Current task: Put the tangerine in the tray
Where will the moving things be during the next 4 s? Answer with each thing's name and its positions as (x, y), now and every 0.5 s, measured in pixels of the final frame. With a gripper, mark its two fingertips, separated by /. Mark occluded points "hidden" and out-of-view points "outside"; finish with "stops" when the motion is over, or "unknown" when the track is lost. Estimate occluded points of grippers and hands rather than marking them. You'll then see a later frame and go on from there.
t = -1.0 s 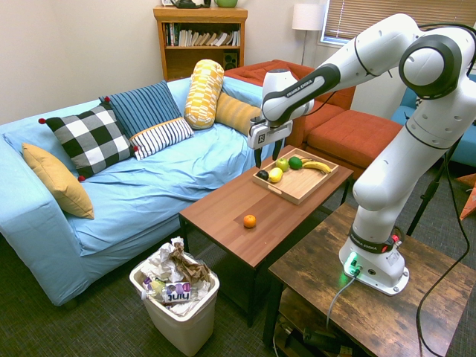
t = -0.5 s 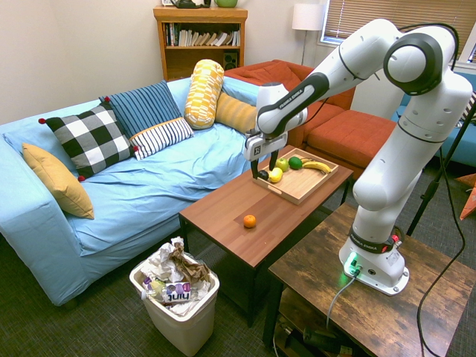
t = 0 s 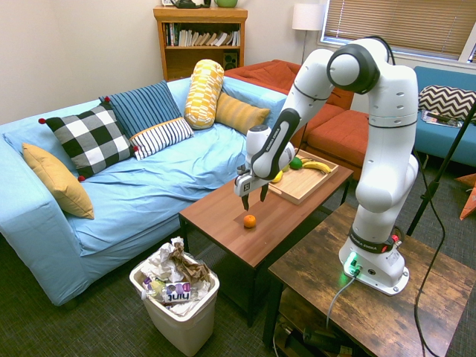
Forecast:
orange tangerine: (250, 221) (250, 221) (250, 220) (251, 218) (264, 197) (289, 158) (299, 172) (300, 178) (299, 179)
robot gripper: (247, 210)/(263, 202) (243, 224)/(258, 215) (243, 223)/(256, 215) (244, 222)/(254, 215) (258, 199)/(268, 194) (283, 159)/(294, 156) (293, 172)/(303, 169) (295, 178)/(304, 175) (292, 179)/(305, 176)

